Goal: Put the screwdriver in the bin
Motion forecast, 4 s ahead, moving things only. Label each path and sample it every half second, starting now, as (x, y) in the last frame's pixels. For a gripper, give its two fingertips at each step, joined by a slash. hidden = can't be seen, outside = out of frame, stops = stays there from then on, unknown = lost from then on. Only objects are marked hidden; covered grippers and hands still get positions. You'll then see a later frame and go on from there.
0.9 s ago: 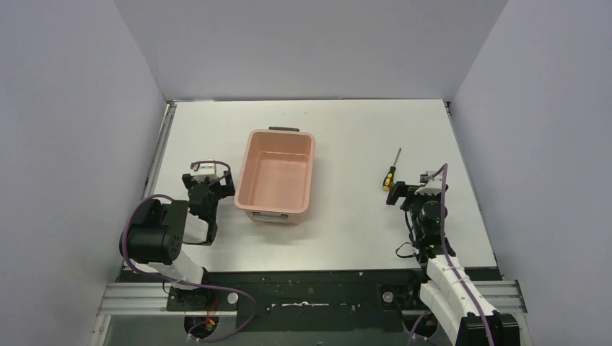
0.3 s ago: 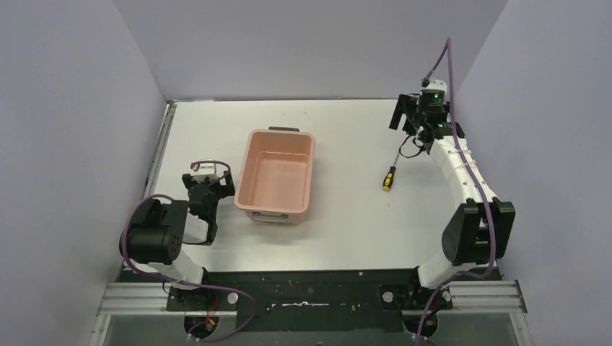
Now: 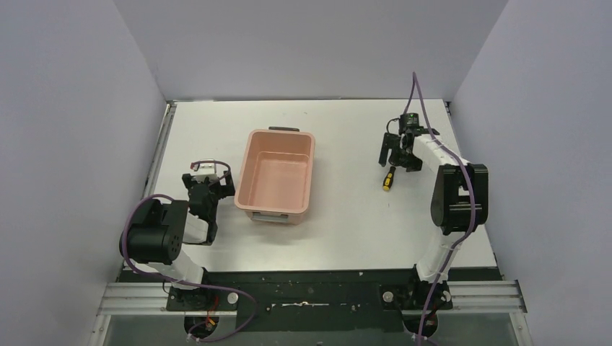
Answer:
black and yellow screwdriver: (392, 170) (395, 171) (411, 135) (330, 152) (276, 172) (280, 184) stops
right gripper: (382, 163)/(413, 170) (389, 176)/(398, 178) (404, 141)/(413, 143) (325, 160)/(334, 160) (274, 182)/(282, 181) (275, 194)/(288, 192) (263, 174)/(295, 169) (310, 159)/(352, 154) (375, 179)/(415, 176)

